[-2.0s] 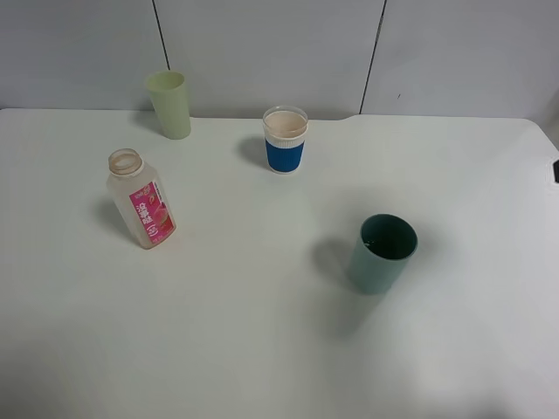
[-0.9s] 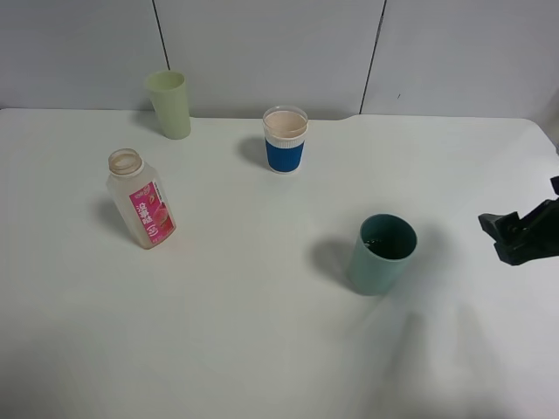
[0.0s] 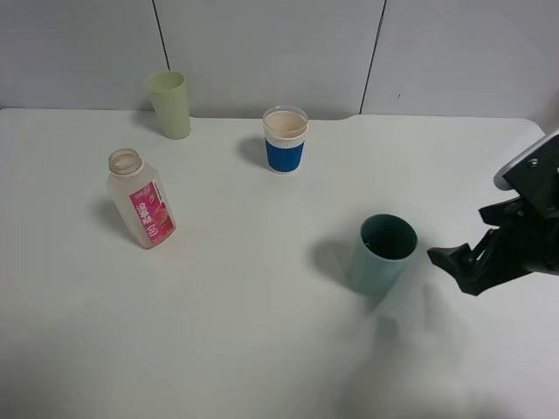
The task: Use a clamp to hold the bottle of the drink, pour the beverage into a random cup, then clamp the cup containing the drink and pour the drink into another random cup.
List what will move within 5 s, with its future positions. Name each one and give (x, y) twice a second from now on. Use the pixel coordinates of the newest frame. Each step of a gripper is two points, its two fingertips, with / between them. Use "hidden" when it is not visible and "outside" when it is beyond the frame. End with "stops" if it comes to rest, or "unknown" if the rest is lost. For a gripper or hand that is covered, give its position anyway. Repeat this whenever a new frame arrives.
teal cup: (383, 254) (383, 254) (383, 254) (383, 254) (381, 252) (379, 249) (378, 247) (377, 245) (385, 233) (399, 209) (409, 159)
black robot gripper: (427, 251)/(479, 210) (413, 292)/(449, 241) (408, 316)/(431, 258) (399, 311)/(419, 253) (380, 293)/(403, 238) (356, 281)/(389, 227) (345, 271)/(381, 220) (345, 263)/(379, 219) (352, 248)/(387, 210) (366, 217)/(399, 190) (377, 164)/(407, 144)

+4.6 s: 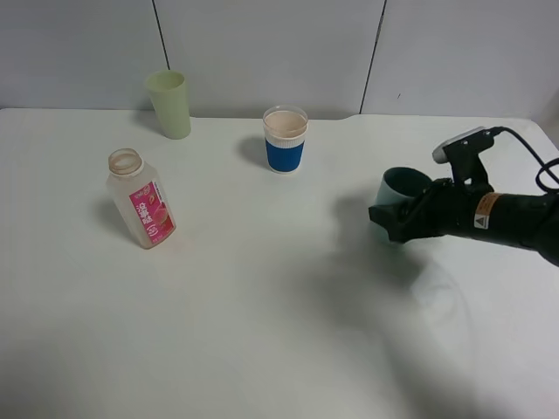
teal cup: (402, 203) (410, 148) (389, 109) (342, 95) (332, 84) (327, 81) (326, 77) (325, 74) (325, 72) (326, 69) (328, 66)
black robot gripper: (369, 210)/(402, 186) (380, 153)/(408, 133) (359, 114)/(385, 97) (312, 104)/(338, 84) (298, 99)/(329, 72) (293, 109)/(325, 65) (297, 116)/(325, 56) (298, 120)/(323, 49) (299, 121)/(319, 43) (302, 121)/(319, 39) (310, 120)/(320, 36)

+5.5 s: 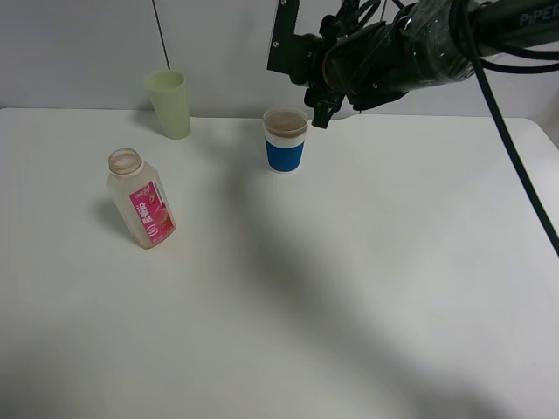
black robot gripper: (313, 120)/(319, 34) (318, 117)/(320, 31) (321, 116)/(320, 30) (322, 116)/(320, 30) (322, 116)/(320, 30) (322, 116)/(319, 30) (322, 117)/(317, 30) (323, 116)/(316, 30) (328, 115)/(315, 30) (331, 113)/(313, 30) (334, 112)/(312, 30)

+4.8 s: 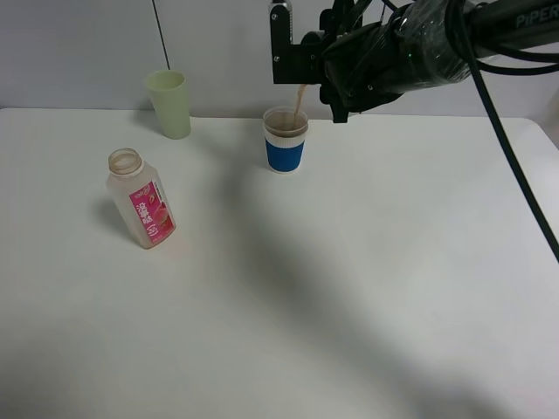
teal cup: (335, 56) (334, 55) (334, 54) (333, 53) (334, 51) (335, 50) (336, 53) (336, 65) (324, 66) (302, 61) (271, 91)
black robot gripper: (333, 113)/(313, 30) (336, 112)/(310, 31) (337, 111)/(307, 32) (340, 109)/(305, 33) (346, 105)/(304, 34) (351, 102)/(305, 35) (344, 106)/(310, 31) (299, 107)/(329, 44) (279, 93)/(320, 46) (262, 84)/(305, 43) (241, 112)/(281, 72)

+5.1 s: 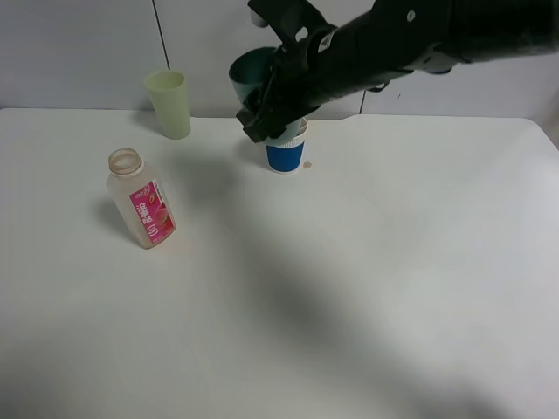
teal cup: (266, 96) (278, 142) (288, 176) (300, 203) (309, 223) (312, 223) (314, 222) (312, 223) stops
black robot gripper: (238, 116)/(277, 77) (250, 159)/(289, 123) (250, 189)/(301, 155) (264, 215)/(311, 183) (276, 234)/(319, 203) (279, 232)/(321, 203) (283, 231)/(324, 203) (281, 232)/(323, 202) (279, 234)/(322, 202) (280, 225)/(328, 189) (281, 214)/(336, 173)

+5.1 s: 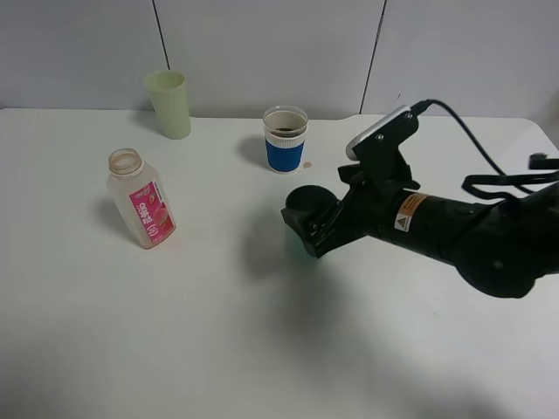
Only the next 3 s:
black robot gripper: (281, 211)/(338, 169) (347, 131)/(421, 90) (496, 80)/(530, 53) outside outside outside outside

